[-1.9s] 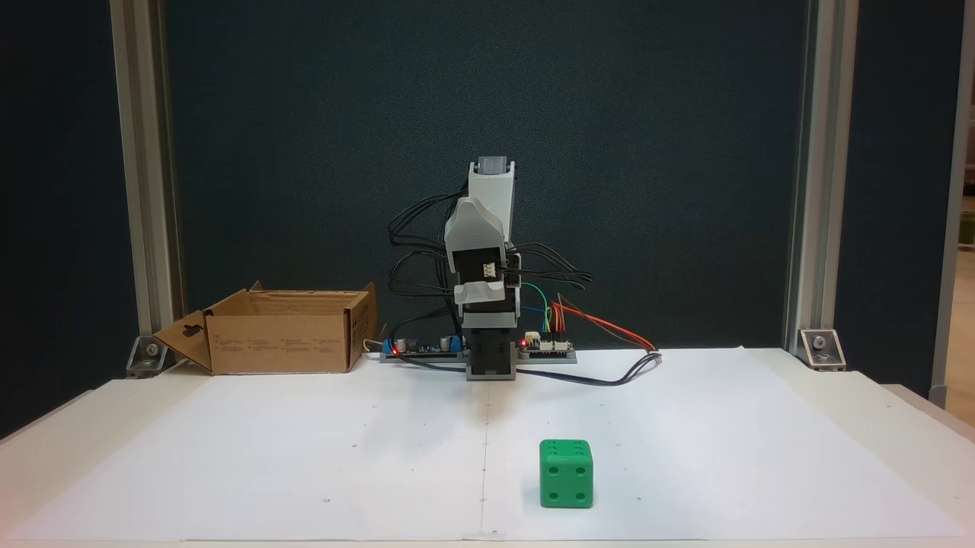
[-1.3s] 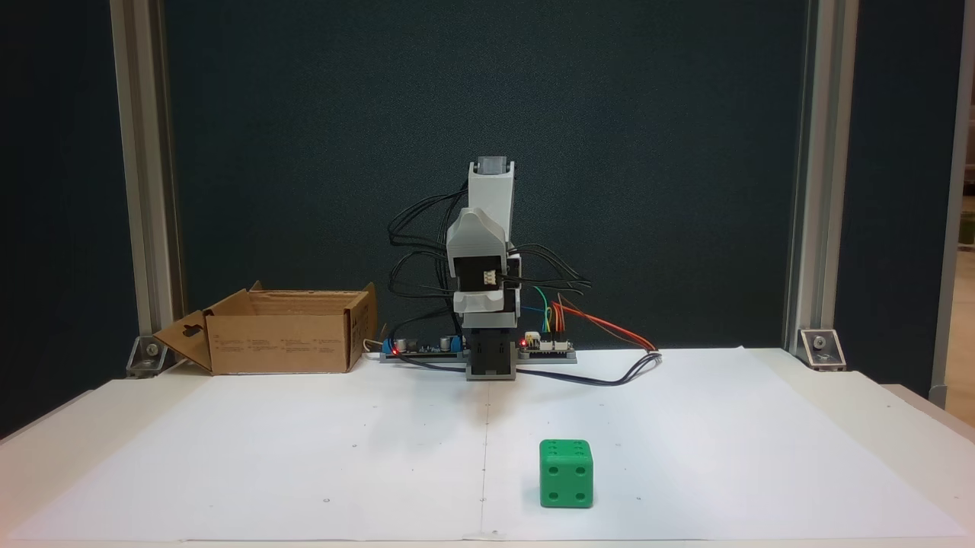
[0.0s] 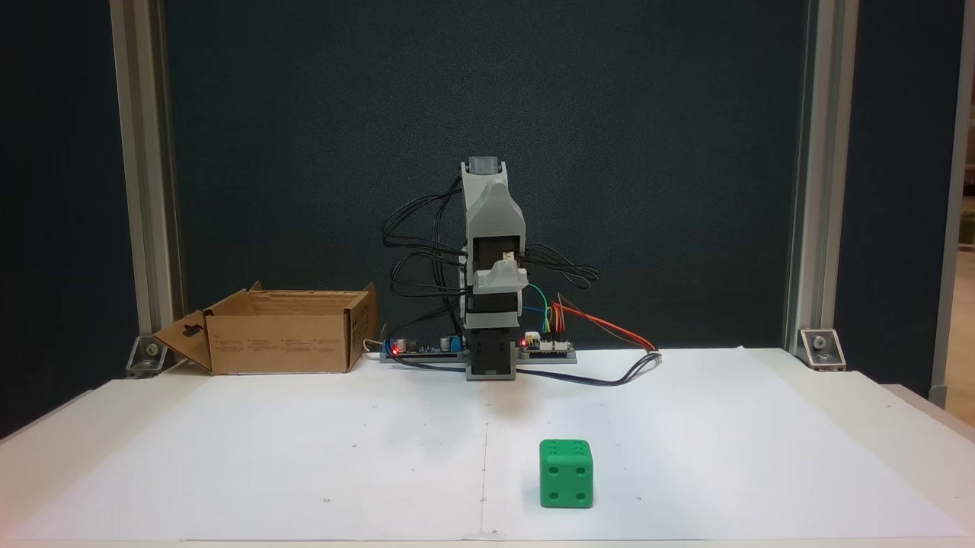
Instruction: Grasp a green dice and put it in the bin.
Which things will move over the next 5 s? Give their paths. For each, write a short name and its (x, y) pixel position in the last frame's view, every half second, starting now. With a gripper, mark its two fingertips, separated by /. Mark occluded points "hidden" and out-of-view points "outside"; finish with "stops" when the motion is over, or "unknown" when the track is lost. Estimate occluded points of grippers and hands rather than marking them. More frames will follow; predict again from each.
gripper: (504, 196)/(509, 259) (509, 180)/(514, 249) (515, 177)/(516, 247) (521, 205)/(524, 248) (542, 285)/(545, 286) (574, 321)/(573, 313) (555, 357)/(561, 340) (561, 353)/(566, 340) (570, 401)/(574, 380) (576, 436)/(579, 408) (576, 458)/(579, 425)

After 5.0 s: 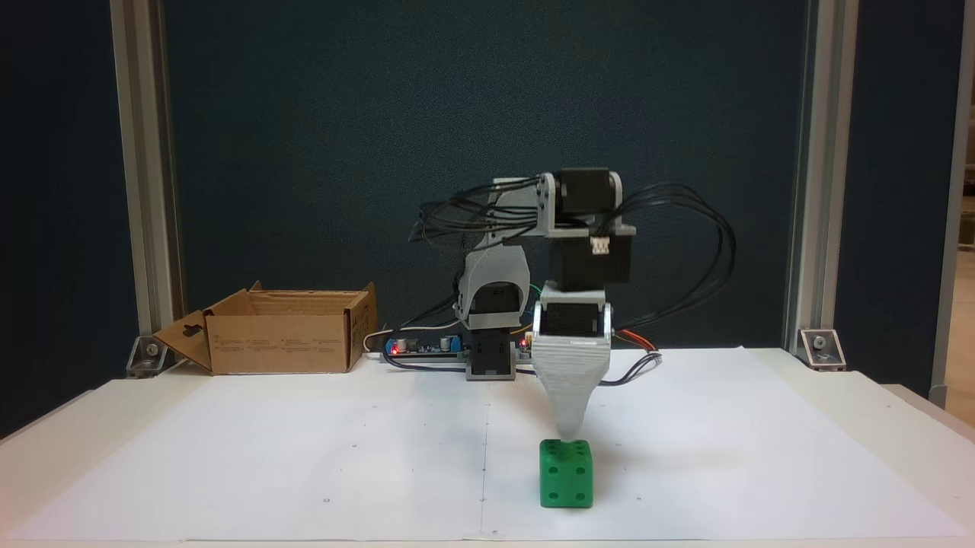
green dice: (567, 473) (567, 473) (567, 473) (567, 473) (567, 473) (566, 474) (566, 476) (562, 430) (519, 320) (400, 247) (308, 248)
gripper: (576, 458)/(579, 425) (563, 490)/(570, 451) (564, 502)/(570, 461) (565, 532)/(571, 485) (565, 532)/(571, 487) (567, 530)/(572, 493) (570, 533)/(574, 502) (572, 526)/(574, 505) (556, 323)/(560, 321) (348, 256)/(374, 268) (272, 239)/(298, 247)

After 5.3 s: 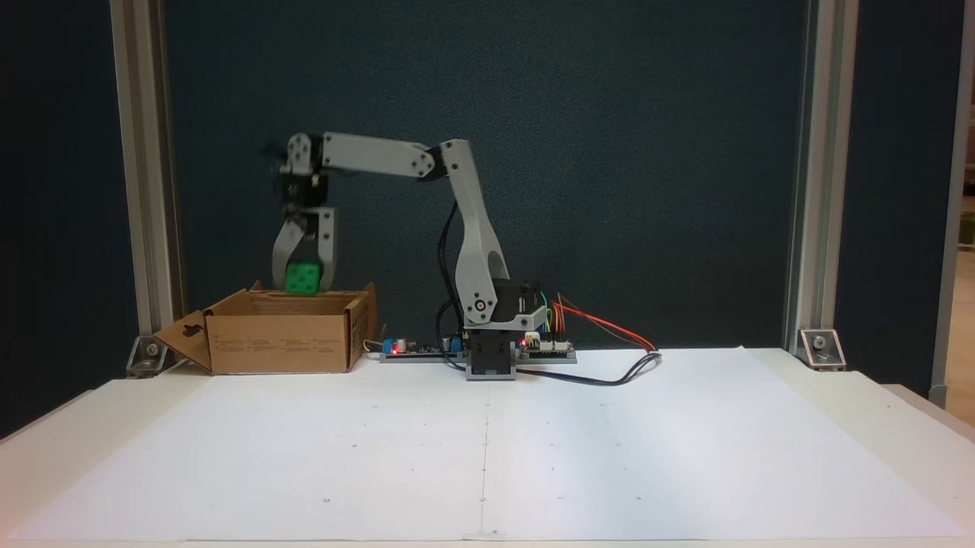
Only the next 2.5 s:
gripper: (283, 285)/(306, 288) (235, 282)/(273, 295) (220, 116)/(267, 168) (479, 273)/(489, 310) (475, 345)/(485, 383) (458, 322)/(470, 375)

